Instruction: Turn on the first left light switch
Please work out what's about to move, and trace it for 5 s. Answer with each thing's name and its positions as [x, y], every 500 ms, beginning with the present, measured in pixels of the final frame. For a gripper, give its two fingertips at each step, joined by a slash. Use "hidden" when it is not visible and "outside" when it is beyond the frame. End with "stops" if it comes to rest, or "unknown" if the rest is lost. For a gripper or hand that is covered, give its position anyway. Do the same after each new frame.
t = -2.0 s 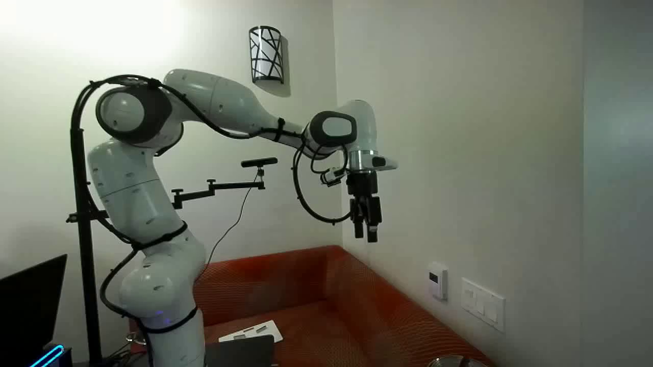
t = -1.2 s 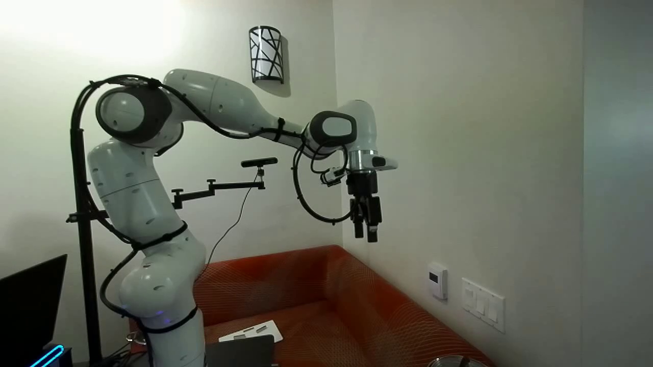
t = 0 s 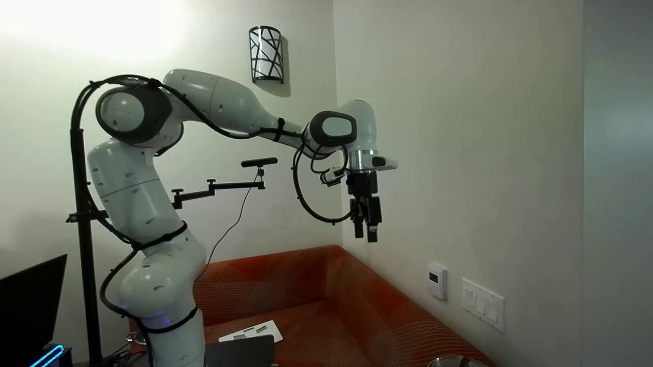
gripper: [374, 243]/[361, 238] [374, 243]/[361, 238] [374, 243]/[361, 238] [381, 242]/[367, 238] [403, 246]/[389, 239] [425, 255]/[411, 246] [441, 266]/[426, 259] [438, 259]/[427, 254] [430, 277]/[420, 271] [432, 284]/[423, 281] [428, 287]/[420, 282]

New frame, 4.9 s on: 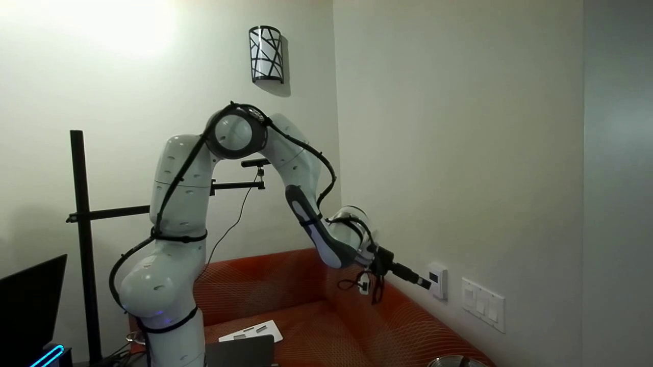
gripper: [428, 287]/[420, 282] [429, 288]/[420, 284] [434, 286]/[425, 283] [439, 303]/[426, 294] [437, 299]/[423, 290] [441, 297]/[433, 293] [438, 293]/[438, 293] [435, 285]/[435, 285] [442, 292]/[442, 292] [440, 291]/[440, 291] [444, 294]/[444, 294]

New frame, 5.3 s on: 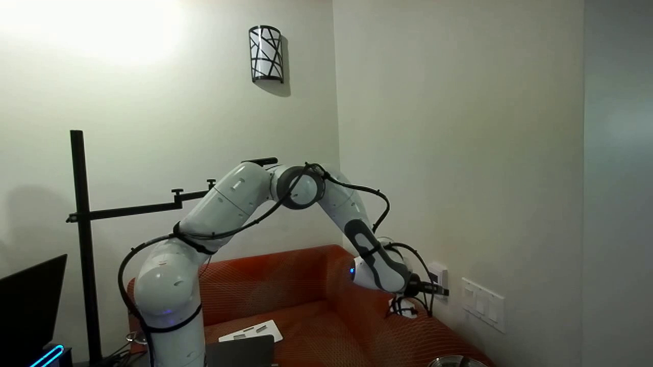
gripper: [446, 293]/[446, 293] [453, 294]/[453, 294] [456, 292]/[456, 292] [462, 292]/[462, 292] [466, 292]/[466, 292] [466, 292]/[466, 292] [466, 290]/[466, 290] [457, 283]/[457, 283] [445, 277]/[445, 277] [441, 263]/[440, 263] [433, 256]/[433, 256]

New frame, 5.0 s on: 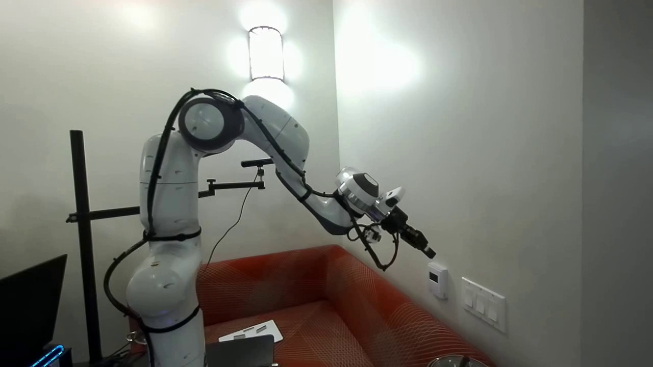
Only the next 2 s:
gripper: [433, 256]/[433, 256] [414, 250]/[414, 250] [406, 240]/[403, 240] [406, 239]/[396, 239] [407, 241]/[393, 240]

